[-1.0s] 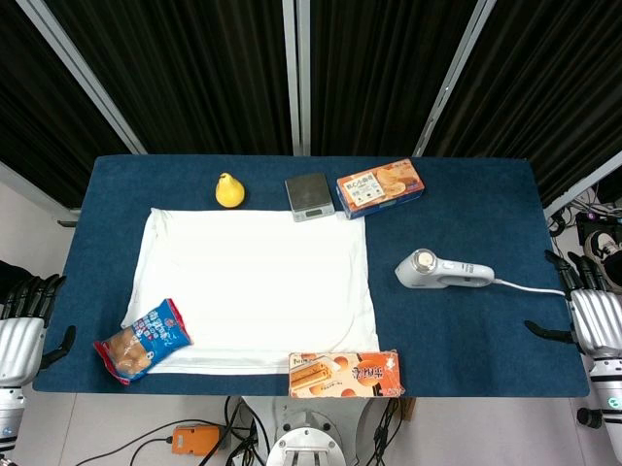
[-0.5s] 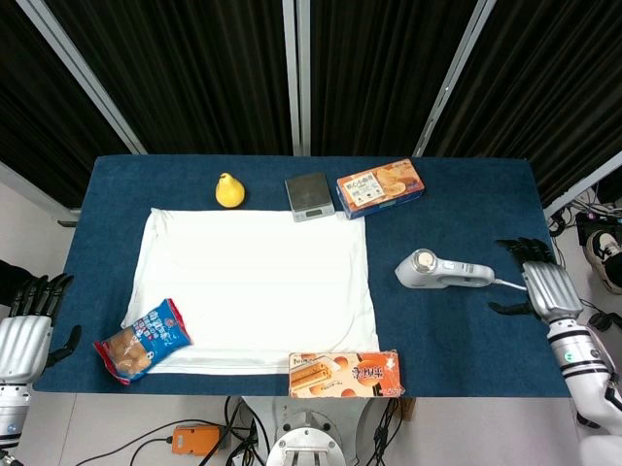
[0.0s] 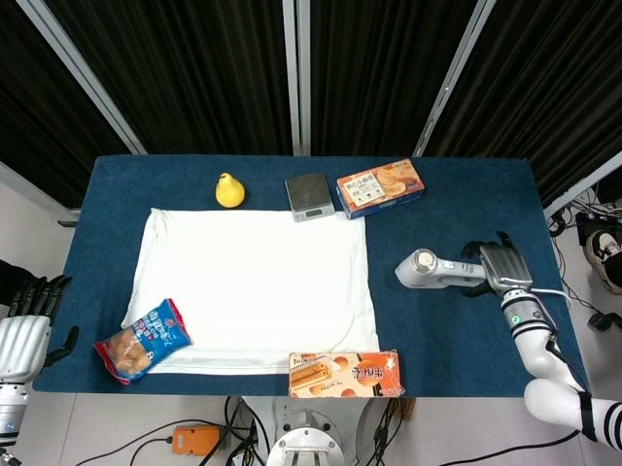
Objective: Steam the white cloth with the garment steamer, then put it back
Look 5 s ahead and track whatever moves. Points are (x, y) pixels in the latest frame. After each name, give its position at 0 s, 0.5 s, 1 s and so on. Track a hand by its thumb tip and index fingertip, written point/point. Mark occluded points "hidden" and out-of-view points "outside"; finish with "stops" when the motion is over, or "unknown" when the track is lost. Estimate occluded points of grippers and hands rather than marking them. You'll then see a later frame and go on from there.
white handheld garment steamer: (440, 271) (440, 271) (440, 271) (439, 273) (432, 278) (424, 281) (412, 270) (389, 264) (357, 271) (320, 295) (339, 278)
left robot hand: (76, 327)/(71, 278) (77, 326)/(73, 276) (76, 327)/(71, 278) (78, 327)/(72, 278) (78, 328)/(73, 279) (80, 327)/(74, 278) (132, 314)/(144, 272) (182, 316)/(197, 285) (204, 325)/(220, 300) stops
right robot hand: (461, 291)/(464, 255) (450, 288)/(454, 258) (447, 290)/(452, 259) (444, 297)/(448, 261) (436, 300)/(440, 267) (428, 297)/(431, 268) (418, 284)/(419, 257) (397, 278)/(397, 251) (363, 284)/(363, 258) (327, 306)/(322, 281) (345, 288)/(342, 264)

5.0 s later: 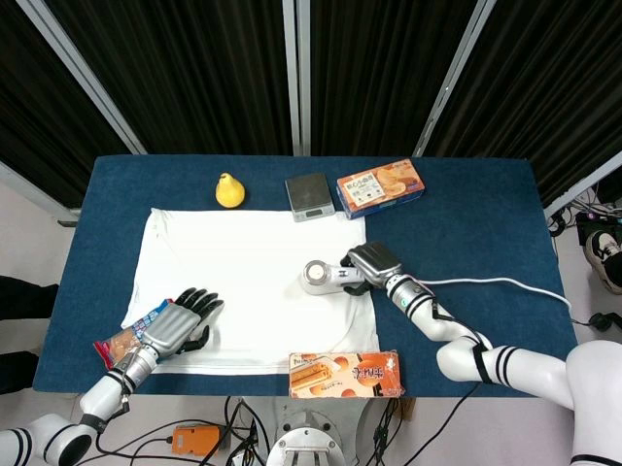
white handheld garment steamer: (339, 278) (368, 263) (329, 277) (342, 256) (339, 247) (328, 249) (349, 245) (396, 250) (428, 261) stops
left robot hand: (208, 326)/(223, 302) (207, 326)/(223, 302) (208, 326)/(223, 302) (210, 326)/(226, 302) (211, 326)/(228, 302) (211, 326)/(228, 302) (211, 326)/(227, 302) (206, 320)/(222, 294) (187, 307)/(202, 277) (154, 298)/(165, 266) (99, 300)/(99, 260)
right robot hand: (345, 288)/(342, 264) (371, 277)/(370, 251) (332, 288)/(330, 264) (344, 269)/(345, 244) (341, 260)/(345, 235) (331, 262)/(333, 237) (350, 258)/(355, 234) (398, 263)/(404, 238) (434, 281)/(434, 246) (447, 283)/(442, 229) (492, 284)/(497, 214)

